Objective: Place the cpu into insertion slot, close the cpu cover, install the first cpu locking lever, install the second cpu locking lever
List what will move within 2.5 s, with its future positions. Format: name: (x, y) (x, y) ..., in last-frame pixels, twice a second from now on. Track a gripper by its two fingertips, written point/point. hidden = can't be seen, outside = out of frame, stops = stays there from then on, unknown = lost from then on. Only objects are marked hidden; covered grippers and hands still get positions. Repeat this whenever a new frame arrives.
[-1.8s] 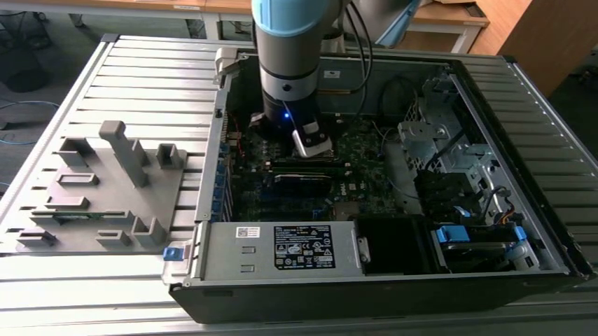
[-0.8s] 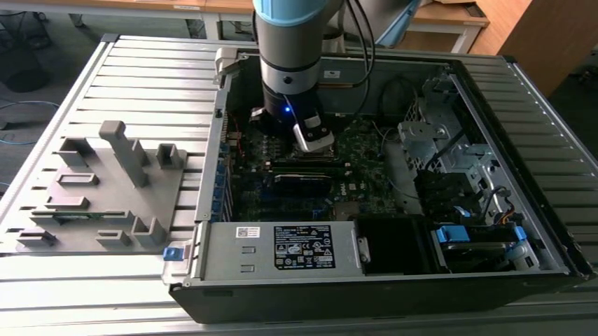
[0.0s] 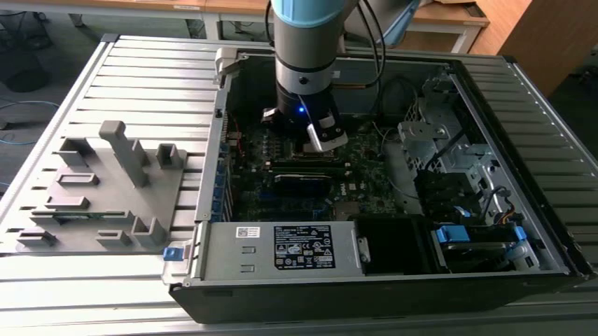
gripper: (303, 150)/(302, 150) (307, 149)/(306, 149) (308, 145)/(308, 145) (310, 143)/(310, 143) (312, 143)/(312, 143) (316, 142)/(315, 142)

